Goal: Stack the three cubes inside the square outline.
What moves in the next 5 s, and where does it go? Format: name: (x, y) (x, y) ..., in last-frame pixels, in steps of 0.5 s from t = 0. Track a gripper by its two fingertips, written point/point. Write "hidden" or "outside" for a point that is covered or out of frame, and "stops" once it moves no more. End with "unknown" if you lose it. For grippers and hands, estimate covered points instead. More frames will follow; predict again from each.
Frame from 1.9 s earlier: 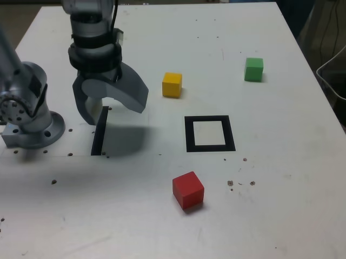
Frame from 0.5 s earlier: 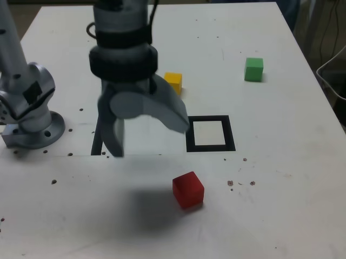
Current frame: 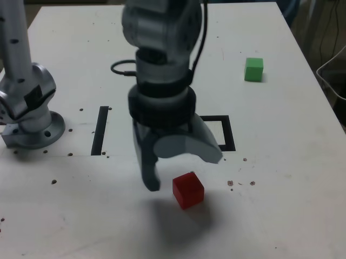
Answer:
red cube: (188, 190) (188, 190) (190, 191) (192, 190) (196, 167) (202, 134) (207, 115) (208, 118) (207, 122) (208, 125) (209, 127)
gripper: (210, 170)/(155, 178) (215, 183)/(173, 191) (201, 192)/(178, 196) (193, 193)/(181, 196) (195, 170)/(186, 171) (204, 125)/(194, 125) (208, 121)/(199, 120) (209, 122)/(200, 121) (229, 131)/(198, 127) (237, 124)/(191, 117) (227, 98)/(179, 91)

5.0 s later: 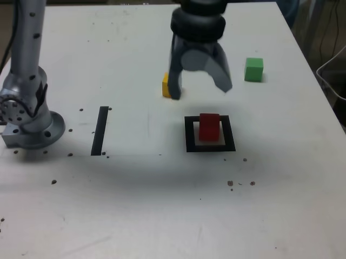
yellow cube: (172, 85) (172, 85) (172, 85) (172, 85) (172, 84) (171, 83) (176, 73) (196, 87) (208, 100) (211, 105) (210, 106)
gripper: (227, 98)/(179, 91) (199, 79)/(155, 69) (189, 83)/(150, 75) (190, 90)/(161, 84) (178, 92)/(165, 89) (171, 86)/(167, 85) (173, 75)/(172, 75) (190, 90)/(189, 90) (204, 107)/(203, 107) (204, 107)/(202, 107) (204, 109)/(200, 109)

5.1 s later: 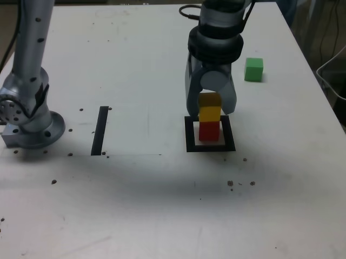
gripper: (205, 109)/(201, 109) (212, 113)/(199, 112) (226, 116)/(198, 114) (243, 113)/(196, 110) (240, 91)/(191, 89) (254, 50)/(206, 49) (270, 56)/(228, 55) (279, 68)/(243, 66) (273, 72)/(243, 71) (263, 71)/(246, 70) (252, 71)/(246, 71)

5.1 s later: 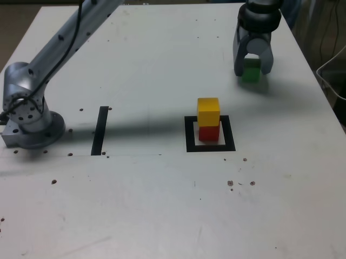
green cube: (251, 70) (238, 59) (197, 65) (202, 86) (209, 91) (209, 96) stops
gripper: (250, 71)/(245, 71) (237, 60)/(232, 59) (197, 68)/(191, 67) (204, 88)/(197, 88) (213, 93)/(202, 93) (235, 99)/(199, 97) (247, 95)/(196, 92) (227, 70)/(172, 71) (184, 87)/(132, 91) (143, 102)/(92, 101) (133, 102)/(84, 98)

